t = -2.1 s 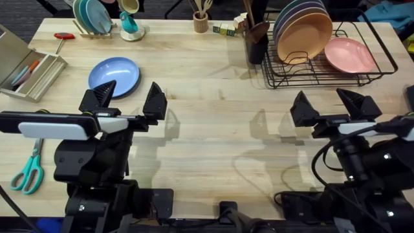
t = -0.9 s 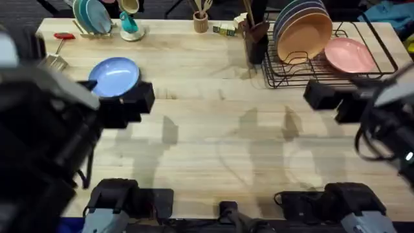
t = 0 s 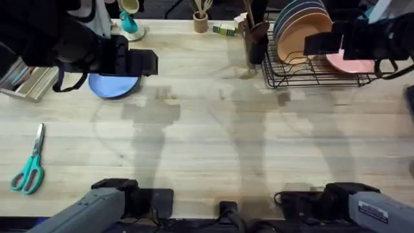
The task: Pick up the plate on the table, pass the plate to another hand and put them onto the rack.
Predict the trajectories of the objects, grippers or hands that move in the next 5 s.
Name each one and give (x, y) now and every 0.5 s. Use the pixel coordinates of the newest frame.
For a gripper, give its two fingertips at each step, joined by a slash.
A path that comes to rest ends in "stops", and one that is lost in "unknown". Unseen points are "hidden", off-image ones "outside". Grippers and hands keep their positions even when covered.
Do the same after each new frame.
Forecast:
blue plate: (114, 77) (114, 77) (114, 77) (114, 77) (114, 77) (113, 77) (109, 77) (100, 70) (91, 63) (94, 56) (116, 52)
robot's left gripper: (105, 68)/(145, 69) (102, 59)/(141, 59) (42, 57)/(82, 45) (54, 75)/(86, 62) (72, 88)/(99, 76) (79, 94)/(105, 82) (89, 90)/(99, 85) (85, 81)/(87, 81) (65, 60)/(65, 59) (42, 35)/(42, 35) (79, 30)/(79, 30)
robot's right gripper: (310, 46)/(347, 45) (311, 39)/(349, 38) (311, 39)/(349, 38) (311, 39)/(349, 38) (311, 39)/(349, 38) (311, 39)/(349, 38) (311, 39)/(349, 38) (311, 39)/(349, 38) (311, 39)/(349, 38) (311, 39)/(349, 38) (295, 31)/(325, 33)

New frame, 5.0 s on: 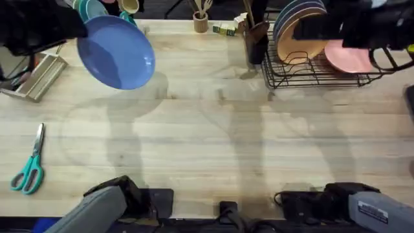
blue plate: (116, 52) (138, 60) (142, 60) (142, 60) (142, 60) (142, 60) (142, 60) (142, 60) (142, 60) (142, 62) (145, 68)
robot's left gripper: (79, 30)/(79, 30) (106, 35)/(106, 35) (110, 36)/(111, 36) (110, 36)/(111, 36) (110, 36)/(111, 36) (110, 36)/(111, 36) (110, 36)/(111, 36) (110, 36)/(111, 36) (110, 36)/(111, 36) (110, 36)/(110, 36) (106, 37)/(115, 35)
robot's right gripper: (295, 31)/(325, 33) (248, 6)/outside (214, 24)/(245, 10) (195, 44)/(225, 30) (181, 67)/(208, 55) (169, 62)/(196, 60) (164, 52)/(191, 60) (164, 63)/(187, 70) (172, 65)/(180, 67) (175, 65)/(175, 65) (177, 64)/(177, 64)

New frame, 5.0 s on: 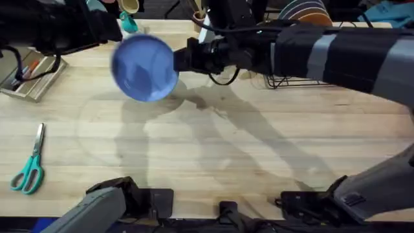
blue plate: (145, 68) (157, 70) (179, 55) (219, 21) (274, 0) (314, 0) (342, 0) (343, 3) (334, 17) (324, 26) (314, 36)
robot's left gripper: (106, 37)/(115, 35) (96, 41)/(126, 31) stops
robot's right gripper: (177, 64)/(177, 64) (187, 58)/(187, 58) (205, 44)/(205, 44) outside outside outside outside outside outside (327, 2)/(327, 2) (318, 15)/(318, 15)

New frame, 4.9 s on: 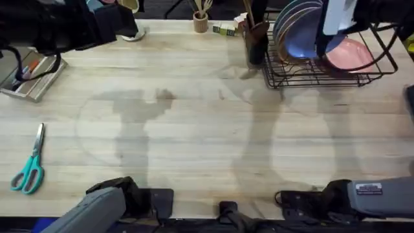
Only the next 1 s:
blue plate: (316, 34) (308, 46) (308, 45)
robot's right gripper: (322, 8)/(322, 8) (310, 26)/(310, 26) (307, 43)/(311, 7)

